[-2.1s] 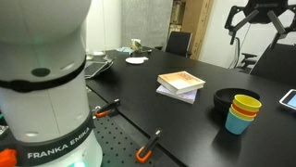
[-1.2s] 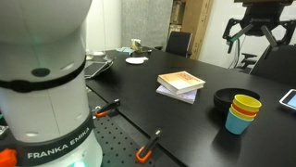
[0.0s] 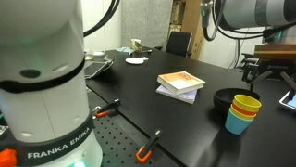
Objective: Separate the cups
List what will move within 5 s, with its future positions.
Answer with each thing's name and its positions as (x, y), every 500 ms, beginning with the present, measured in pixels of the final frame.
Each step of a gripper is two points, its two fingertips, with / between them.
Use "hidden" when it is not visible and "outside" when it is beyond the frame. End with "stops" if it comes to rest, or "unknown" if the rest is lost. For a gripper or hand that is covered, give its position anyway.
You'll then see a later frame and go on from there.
gripper: (288, 98)/(252, 93) (288, 109)/(252, 102) (271, 108)/(242, 99) (261, 109)/(247, 105) (257, 108)/(255, 107) (260, 104)/(257, 103) (261, 101)/(256, 99) (270, 104)/(247, 97) (275, 106)/(243, 97) (264, 108)/(250, 103) (258, 106)/(256, 105)

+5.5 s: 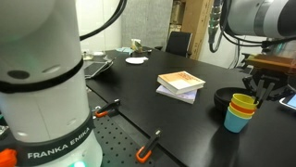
yellow cup: (243, 107) (242, 104) (241, 101) (260, 95) (279, 89) (282, 106) (277, 121) (275, 130) (271, 128) stops
gripper: (258, 107)/(255, 106) (253, 107)/(251, 106) (255, 102)/(253, 101) (266, 93)/(264, 92) outside outside (292, 120)/(289, 119) outside/(284, 120) outside/(283, 108) outside/(263, 101) (276, 114)/(245, 101)

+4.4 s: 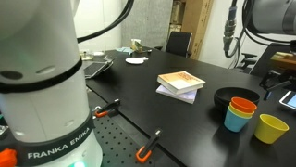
gripper: outside/(267, 101) (281, 114)/(248, 101) (270, 113)/(240, 100) (269, 114)/(239, 102) (261, 116)/(241, 107) (252, 113)/(249, 112) (253, 114)/(250, 112) (253, 112)/(251, 111) (255, 109)/(252, 108) (260, 112)/(246, 105) (269, 116)/(240, 103)

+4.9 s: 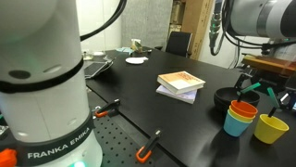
orange cup: (241, 114) (241, 114) (242, 114) (243, 113) (239, 113) (237, 111) (243, 105) (263, 100) (286, 107) (287, 130) (278, 139)
gripper: (268, 116)/(240, 103) (262, 117)/(244, 109) (253, 115)/(251, 114) (255, 115)/(254, 114) (251, 116)/(249, 115) (251, 114)/(249, 113) (255, 108)/(254, 107) (277, 97)/(275, 96) outside outside (294, 142)/(291, 140)

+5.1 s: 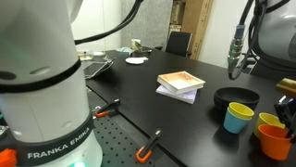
orange cup: (276, 142) (281, 146) stops
yellow cup: (239, 116) (239, 116) (239, 116) (239, 116) (239, 116) (239, 116) (239, 116) (235, 114) (237, 117) (234, 115) (228, 111)
blue cup: (237, 120) (237, 120) (237, 120) (237, 120) (237, 120) (237, 120) (237, 120) (233, 118) (236, 121) (233, 120) (225, 116)
gripper: (293, 142)/(288, 140) outside/(287, 129) outside/(265, 104) (275, 116)/(244, 104) (264, 117)/(235, 105) (262, 118)/(234, 106) (256, 119)/(235, 110) (246, 116)/(242, 115) (249, 117)/(246, 116) (248, 116)/(246, 115) (239, 112)/(237, 111)

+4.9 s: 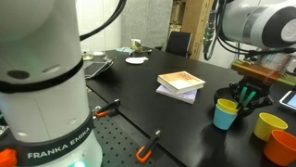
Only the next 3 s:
yellow cup: (227, 112) (234, 104) (244, 99) (258, 102) (255, 117) (243, 127) (237, 132)
blue cup: (225, 116) (228, 116) (231, 116) stops
gripper: (239, 113)/(237, 112) (246, 104)/(245, 104) (257, 99)/(255, 98) (276, 100)/(274, 99) (273, 117)/(270, 116) (259, 128)/(257, 127) (257, 135)/(250, 130)

